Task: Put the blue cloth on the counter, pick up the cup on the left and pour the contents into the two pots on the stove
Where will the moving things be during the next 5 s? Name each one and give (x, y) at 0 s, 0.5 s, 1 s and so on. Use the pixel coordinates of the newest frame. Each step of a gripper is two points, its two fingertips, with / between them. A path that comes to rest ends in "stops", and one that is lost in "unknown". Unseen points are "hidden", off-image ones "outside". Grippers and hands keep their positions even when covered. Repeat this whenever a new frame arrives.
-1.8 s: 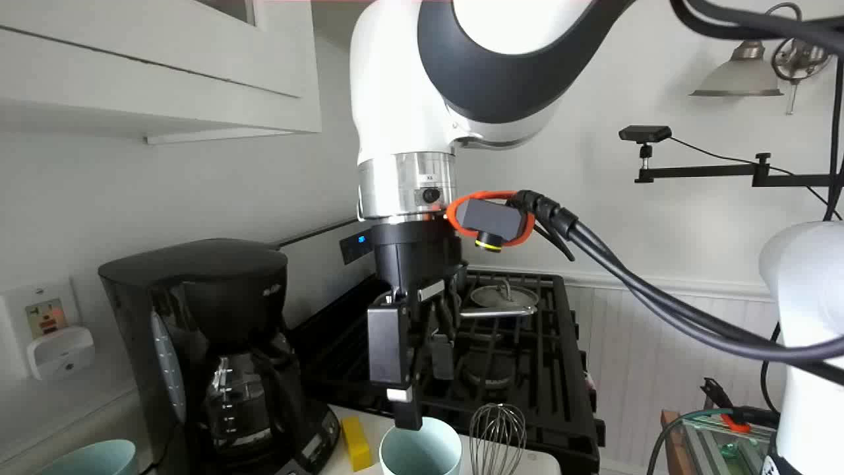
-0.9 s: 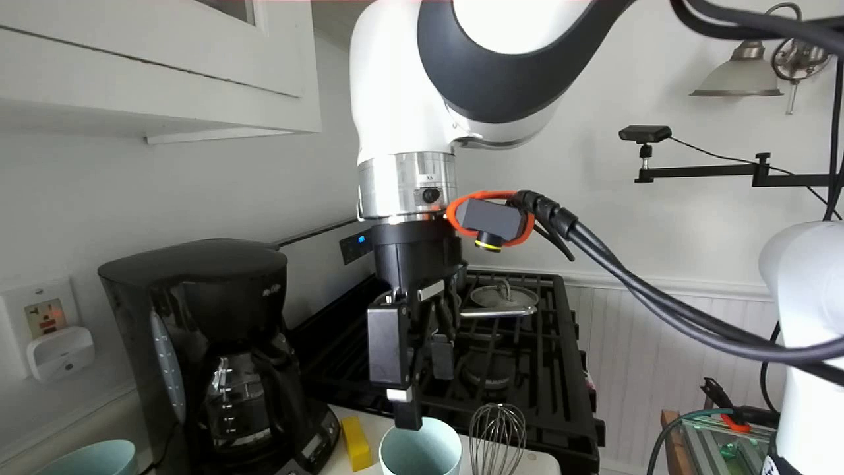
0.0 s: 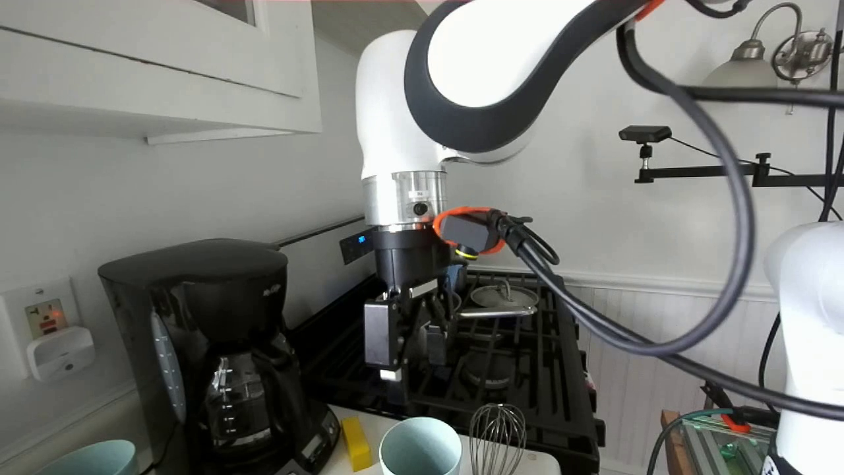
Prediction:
gripper: (436, 361)/(400, 396) (433, 302)/(409, 330) (444, 266)/(420, 285) (446, 253)/(423, 271) (455, 241)/(435, 256) (450, 248)/(433, 261) (456, 257)/(439, 270) (466, 267)/(443, 278) (464, 278)/(444, 286) (454, 282)/(448, 284) (443, 271)/(442, 271)

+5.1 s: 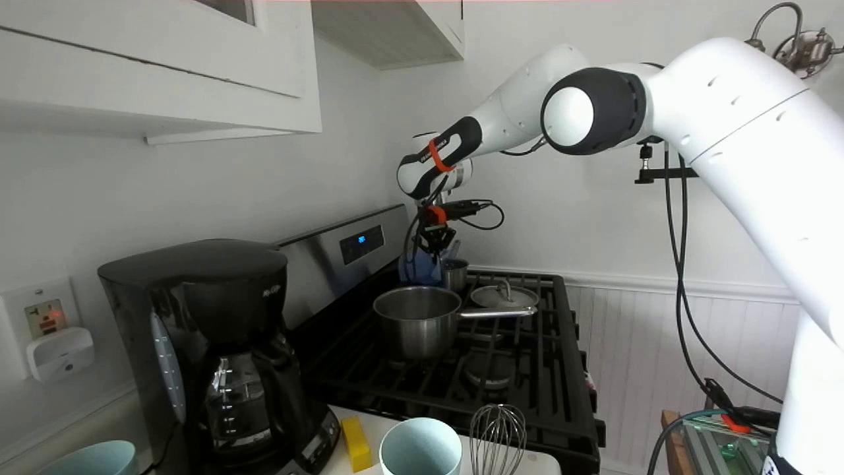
blue cloth: (421, 267) (413, 264) (406, 261) (422, 283) (423, 288) (409, 338) (396, 388) (388, 425) (395, 424) (402, 424) (402, 424)
gripper: (438, 263)/(437, 263) (422, 239)/(421, 239) (433, 249)/(432, 249) (449, 264)/(448, 265) (451, 268)/(450, 269) (453, 308)/(452, 308) (435, 356)/(435, 356) (414, 381)/(405, 387) (407, 374)/(385, 382) (406, 366)/(394, 376) (421, 382)/(428, 397)

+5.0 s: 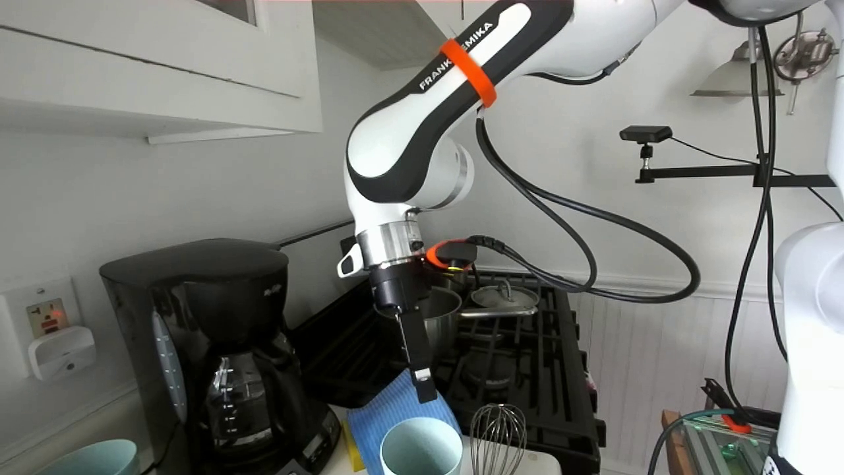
light teal cup: (421, 458) (421, 458) (421, 455) (417, 450) (405, 402) (405, 346) (408, 289) (412, 255) (415, 243) stops
gripper: (421, 382)/(428, 397) (418, 400)/(425, 423) (419, 424)/(423, 437) (415, 429)/(415, 430) (405, 385)/(405, 386) (410, 266)/(410, 266) (414, 249)/(414, 250) (416, 233)/(416, 234) (418, 222)/(418, 223) stops

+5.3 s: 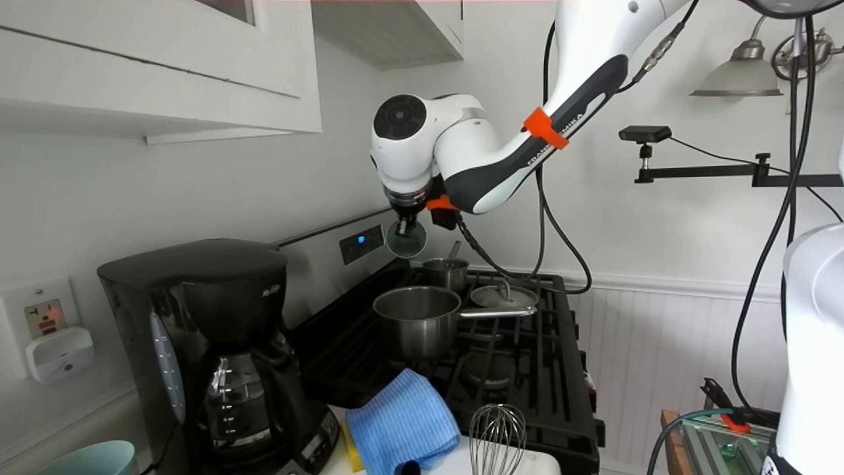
light teal cup: (406, 239) (405, 238) (404, 237) (408, 245) (416, 254) (428, 230) (437, 214) (445, 214) (454, 214) stops
gripper: (410, 223)/(410, 224) (408, 221)/(407, 223) (405, 218)/(405, 219) (412, 229)/(411, 230) (421, 237)/(421, 239) (435, 214)/(434, 215) (445, 196)/(444, 197) (456, 198)/(455, 199) (463, 203)/(462, 204) (456, 206)/(455, 207) (453, 203)/(452, 204)

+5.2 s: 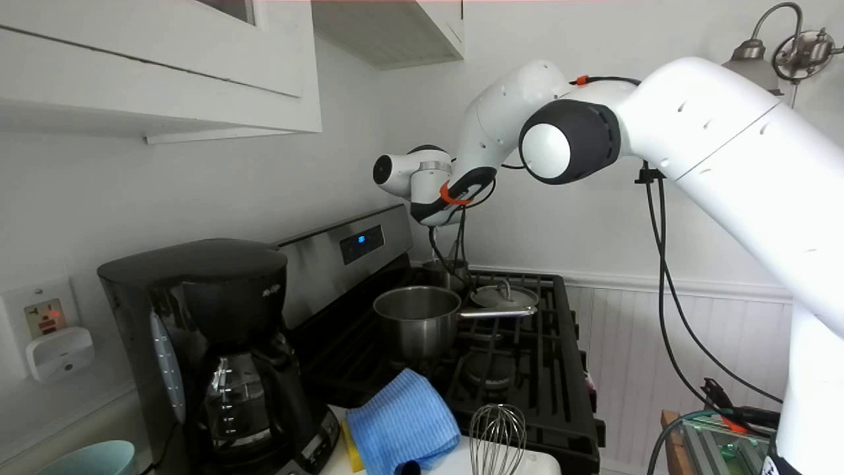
light teal cup: (456, 214) (456, 213) (456, 215) (456, 222) (455, 230) (435, 218) (430, 218) (428, 223) (432, 219) (445, 224) (449, 241)

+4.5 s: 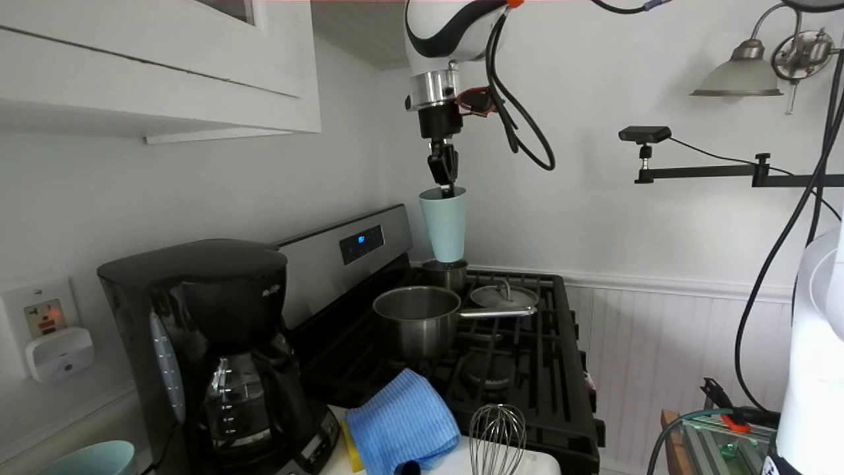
light teal cup: (444, 223) (449, 238) (446, 272) (426, 313) (406, 355) (383, 398) (361, 434) (357, 442) stops
gripper: (451, 202)/(451, 203) (456, 215)/(455, 215) (448, 247)/(447, 247) (438, 289)/(438, 289) (424, 307)/(424, 308) (387, 365)/(387, 366) (366, 399)/(366, 400) (367, 407)/(366, 408) (370, 399)/(365, 418) (374, 391)/(365, 426) (379, 401)/(374, 425)

